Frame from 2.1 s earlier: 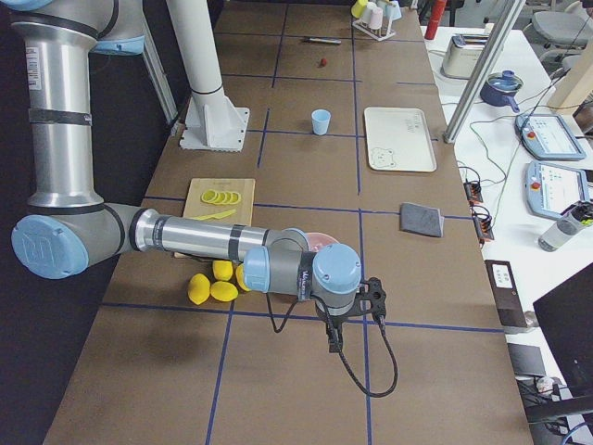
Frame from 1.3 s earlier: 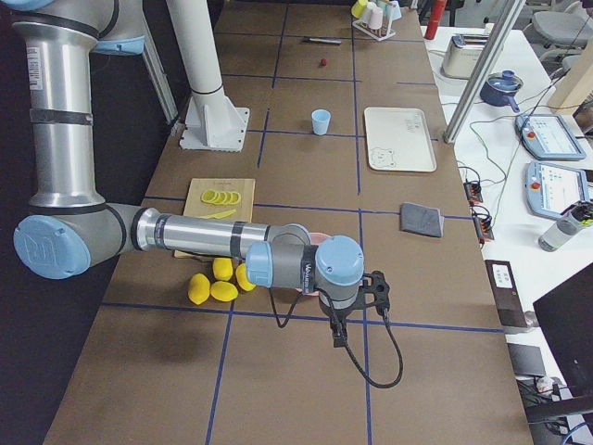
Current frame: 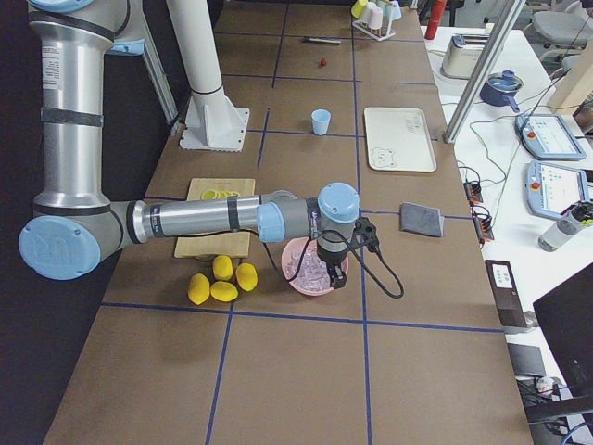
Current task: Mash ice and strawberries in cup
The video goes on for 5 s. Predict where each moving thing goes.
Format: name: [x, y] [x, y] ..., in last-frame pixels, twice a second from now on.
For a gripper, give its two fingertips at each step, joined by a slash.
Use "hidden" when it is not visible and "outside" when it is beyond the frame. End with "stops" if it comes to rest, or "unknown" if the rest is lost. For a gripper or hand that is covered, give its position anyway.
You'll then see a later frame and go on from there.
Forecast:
robot's right gripper: [324, 259]/[333, 283] [319, 254]/[326, 272] [314, 256]/[320, 270] [310, 259]/[316, 274] [307, 263]/[312, 276] [303, 266]/[309, 278] [303, 267]/[308, 279] [306, 265]/[311, 277] stops

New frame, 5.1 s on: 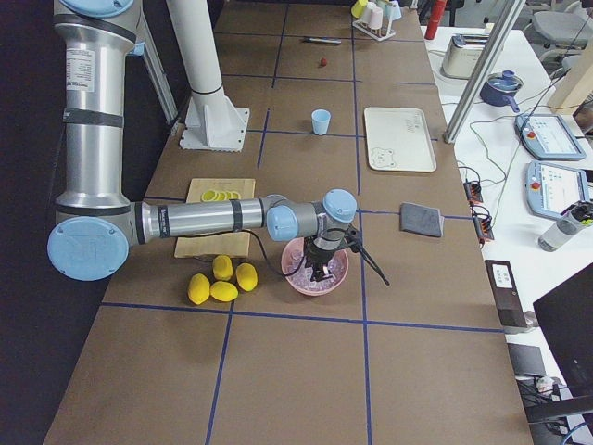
clear ice cube: [321, 278] [321, 278] [320, 275] [318, 264] [317, 253] [337, 200] [346, 154] [334, 125] [325, 106] [323, 110] hidden
robot's right gripper: [308, 267]/[313, 279] [307, 267]/[312, 279] [307, 267]/[312, 278] [309, 266]/[312, 272] [308, 246]/[311, 252] [328, 202]/[331, 207] [345, 144]/[346, 149] [331, 112]/[331, 116] [324, 102]/[324, 106] [322, 107]/[322, 110] [323, 107]/[322, 110]

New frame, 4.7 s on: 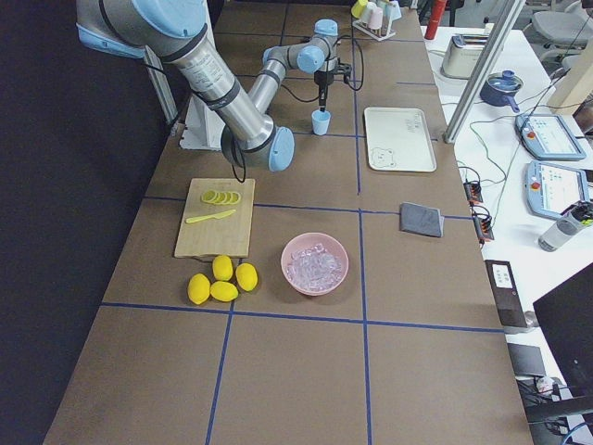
robot's right gripper: [322, 107]/[322, 111] [323, 107]/[322, 110] [323, 104]/[322, 112] [323, 101]/[323, 112] [329, 91]/[328, 106] [327, 99]/[327, 117] [322, 140]/[323, 161] [315, 198]/[316, 223] [314, 232]/[315, 258] [310, 240]/[312, 265] [309, 245]/[311, 268]

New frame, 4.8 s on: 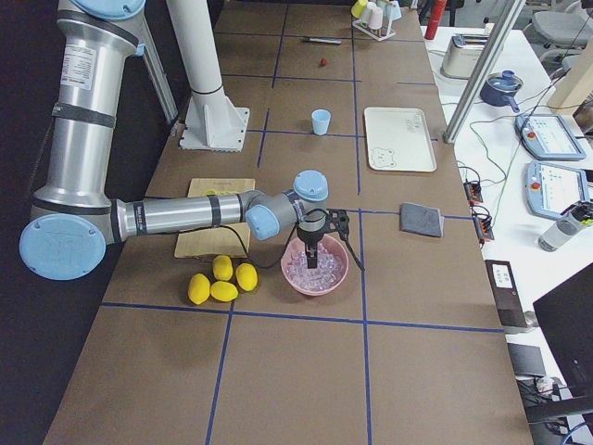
clear ice cube: [308, 270] [308, 270] [308, 270] [308, 270] [308, 270] [307, 266] [306, 257] [307, 225] [326, 168] [333, 134] [328, 126]
robot's right gripper: [310, 243]/[311, 266] [308, 248]/[310, 268] [307, 251]/[309, 267] [305, 252]/[308, 268] [304, 254]/[306, 270] [303, 255]/[305, 269] [303, 254]/[304, 260] [305, 222]/[306, 228] [331, 163]/[333, 168] [328, 115]/[328, 119] [318, 106]/[318, 109]

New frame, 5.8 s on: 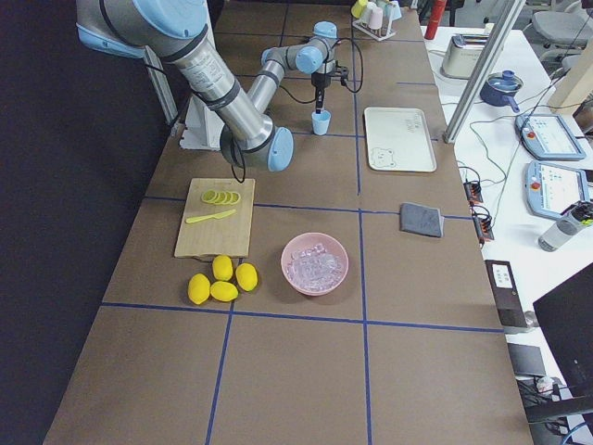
robot's right gripper: [318, 110]/[318, 113] [318, 109]/[318, 114] [318, 103]/[318, 115] [327, 95]/[326, 109] [331, 110]/[332, 128] [335, 150]/[338, 170] [328, 191]/[334, 215] [328, 225]/[333, 251] [329, 238]/[335, 264] [324, 243]/[330, 268] [321, 250]/[326, 271]

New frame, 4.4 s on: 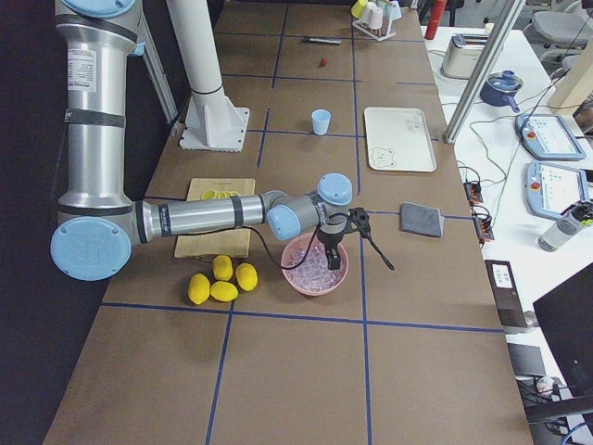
clear ice cube: [325, 271] [325, 271] [325, 271] [325, 271] [325, 271] [325, 269] [323, 261] [330, 222] [339, 173] [335, 145] [327, 126]
robot's right gripper: [324, 242]/[331, 267] [322, 249]/[327, 271] [320, 251]/[325, 271] [318, 253]/[323, 273] [318, 255]/[322, 274] [317, 260]/[320, 270] [318, 256]/[319, 262] [318, 221]/[319, 228] [335, 170]/[337, 176] [326, 123]/[327, 128] [318, 108]/[317, 112]

